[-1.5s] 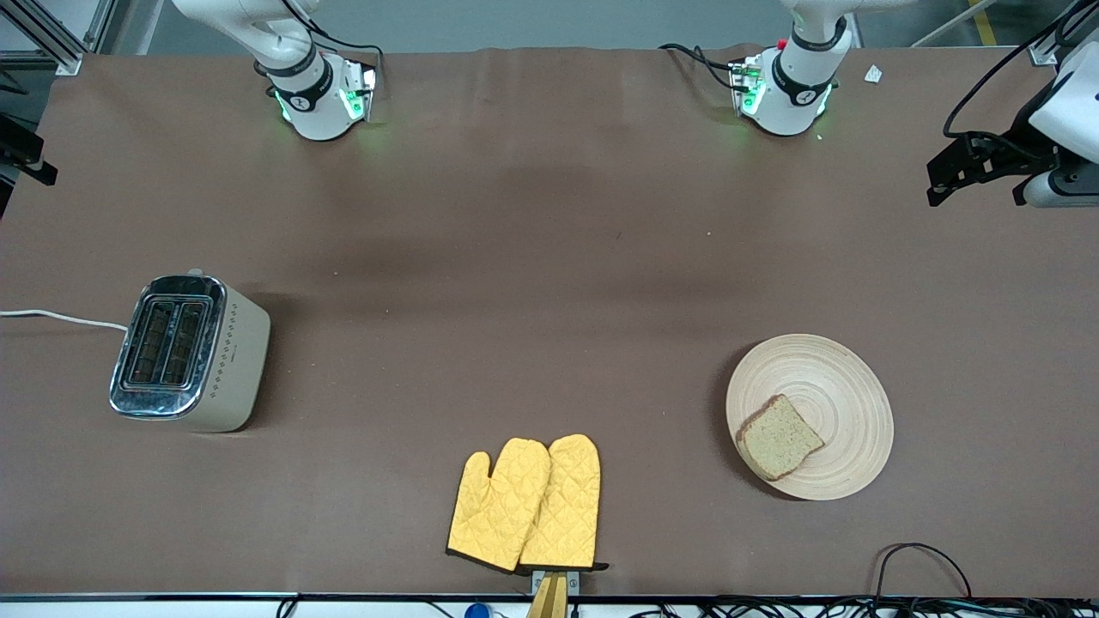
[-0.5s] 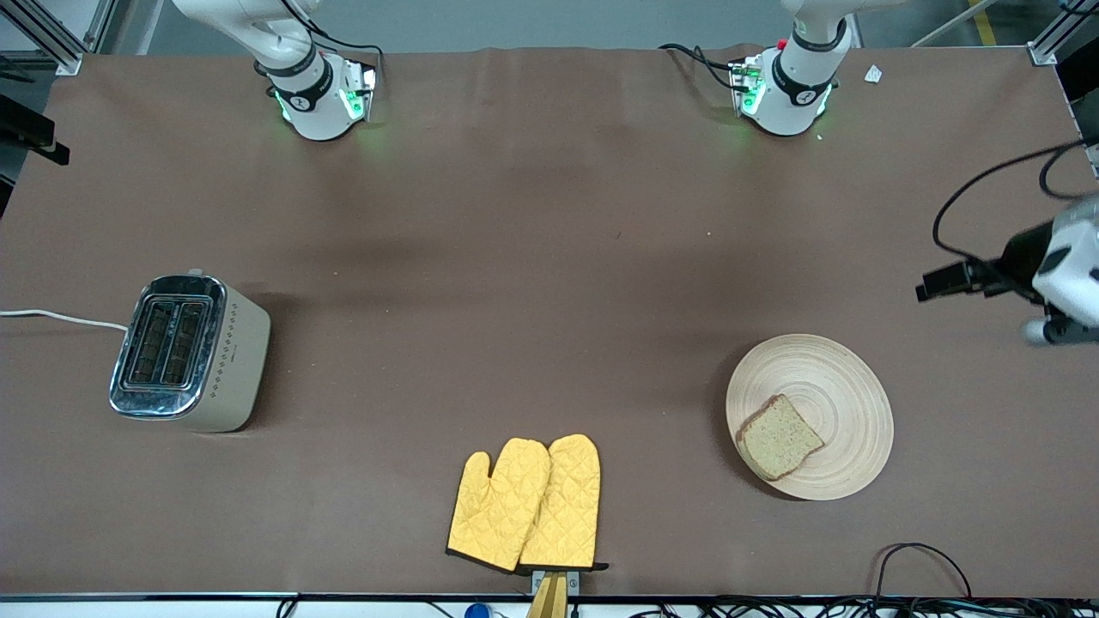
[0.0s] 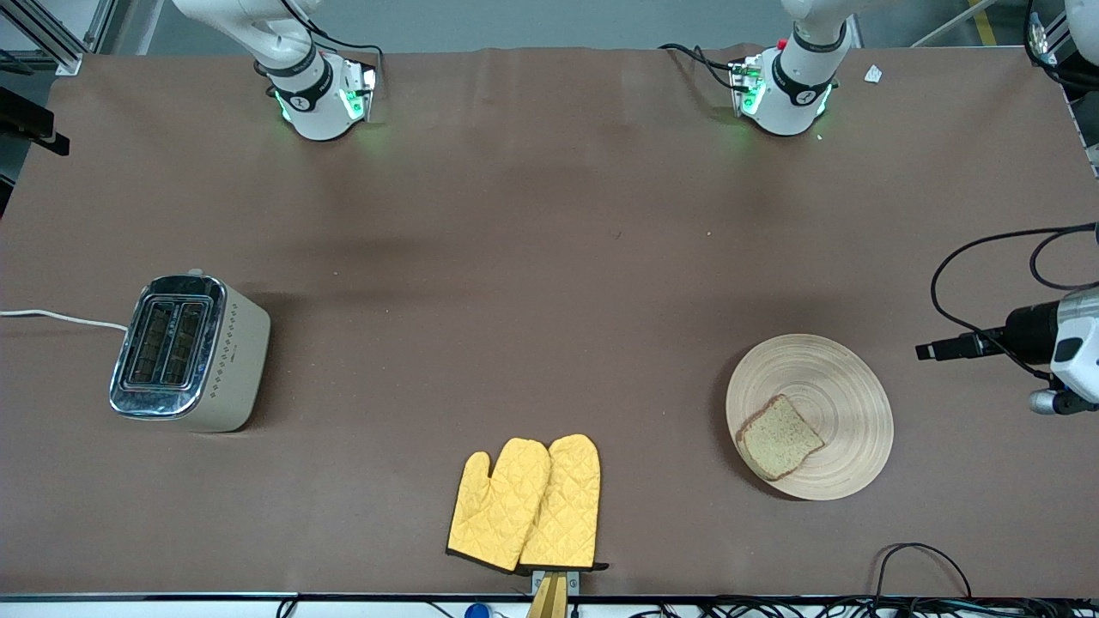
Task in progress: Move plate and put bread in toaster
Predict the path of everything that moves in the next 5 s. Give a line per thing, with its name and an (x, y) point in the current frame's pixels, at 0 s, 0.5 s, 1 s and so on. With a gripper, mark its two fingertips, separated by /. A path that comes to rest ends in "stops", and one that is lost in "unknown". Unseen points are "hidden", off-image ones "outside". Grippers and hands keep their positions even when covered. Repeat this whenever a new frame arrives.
round wooden plate: (809, 417) (809, 417) (809, 417) (809, 417) (809, 417) (809, 417) (795, 425) (736, 415) (669, 400) (575, 361) (522, 331)
slice of bread: (780, 438) (780, 438) (780, 438) (780, 438) (780, 438) (780, 438) (761, 446) (698, 432) (628, 413) (532, 368) (482, 338)
robot's left gripper: (921, 354)/(961, 346) (916, 378)/(938, 374) (892, 393)/(905, 390) (877, 400)/(882, 398) (868, 402)/(872, 401) (862, 404)/(863, 403) (852, 412)/(853, 413) (816, 419)/(816, 420) (734, 403)/(734, 404) (637, 369)/(639, 371) (575, 338)/(576, 339)

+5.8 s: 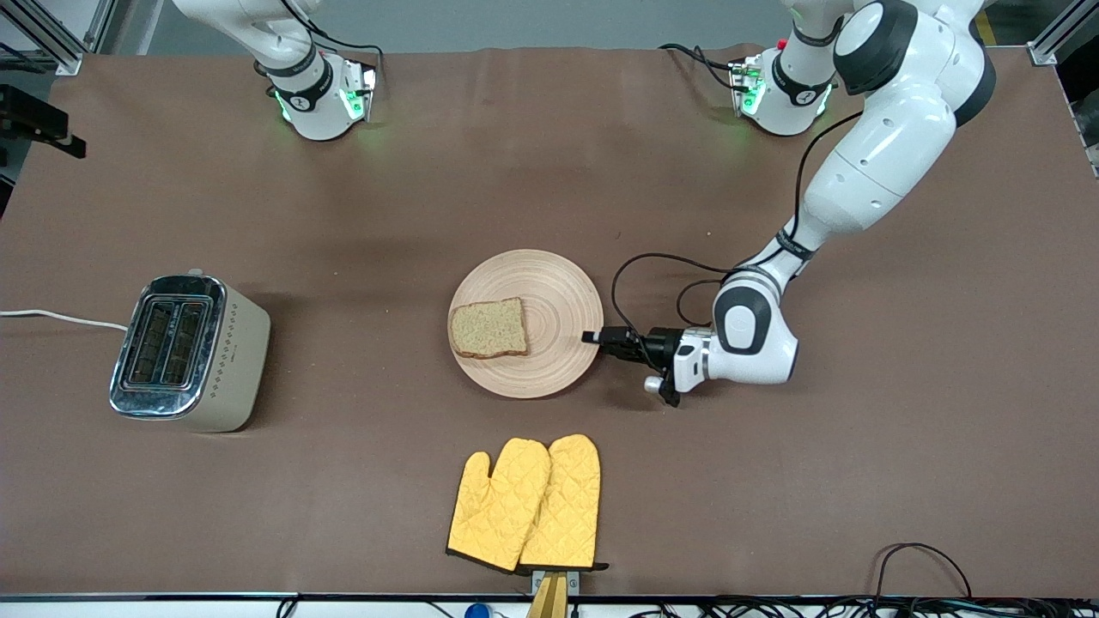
slice of bread: (489, 328) (489, 328) (489, 328) (489, 328) (489, 328) (489, 328) (488, 326) (486, 323) (406, 320) (271, 316) (187, 329)
robot's left gripper: (582, 337)/(590, 345) (679, 401)/(701, 404) (775, 420)/(808, 415) (826, 373)/(877, 369) (882, 330)/(944, 324) (970, 280)/(1044, 272) (998, 222)/(1080, 213) (999, 210)/(1081, 203) stops
robot's right gripper: (13, 161)/(86, 154) (214, 261)/(270, 255) (348, 326)/(394, 326) (419, 332)/(463, 333) (428, 330)/(462, 331) (443, 324)/(465, 325) (452, 323)/(462, 323) (458, 319)/(459, 319) (395, 309)/(396, 309) (241, 288)/(243, 289) (156, 296)/(158, 297)

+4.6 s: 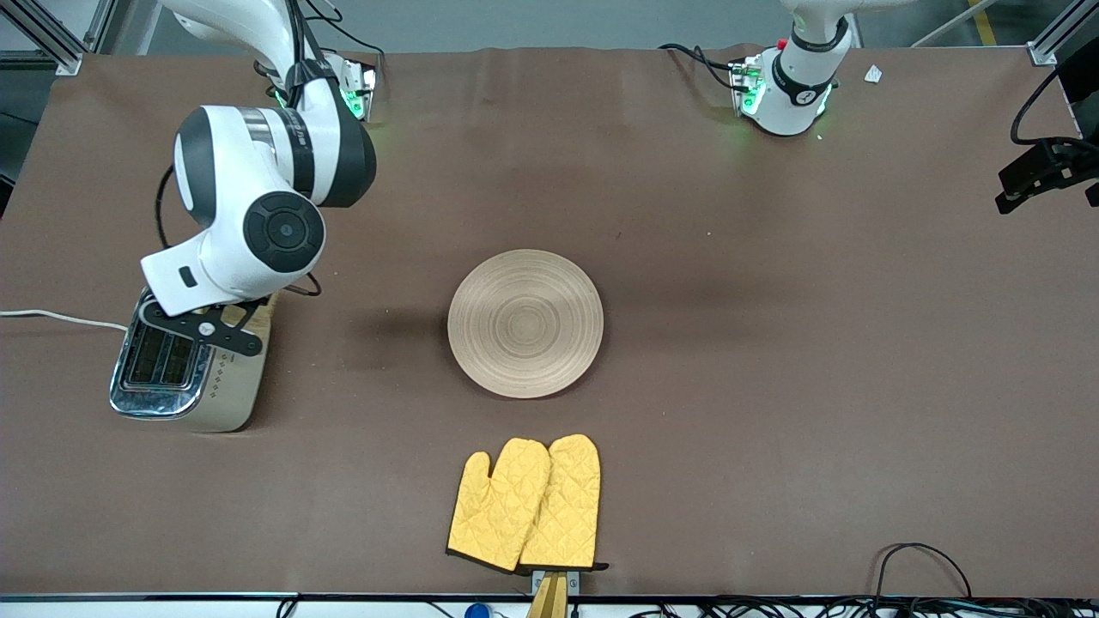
slice of bread: (234, 314) (170, 334) (136, 341) (133, 339) (137, 340) (149, 345) (168, 347) stops
robot's left gripper: (1003, 207)/(1086, 200) (1003, 207)/(1086, 200) (1001, 207)/(1084, 201) (1000, 208)/(1082, 202) (1000, 208)/(1082, 202) (1000, 208)/(1082, 202) (1000, 209)/(1082, 202) (1000, 209)/(1083, 202) (999, 210)/(1081, 204) (988, 210)/(1070, 205) (971, 209)/(1054, 206)
robot's right gripper: (207, 287)/(209, 288) (144, 305)/(146, 306) (109, 316)/(111, 317) (116, 313)/(117, 314) (120, 315)/(122, 316) (134, 320)/(135, 321) (139, 322)/(162, 330) (162, 316)/(226, 338) (62, 242)/(133, 263) (24, 167)/(96, 179) (9, 172)/(83, 178)

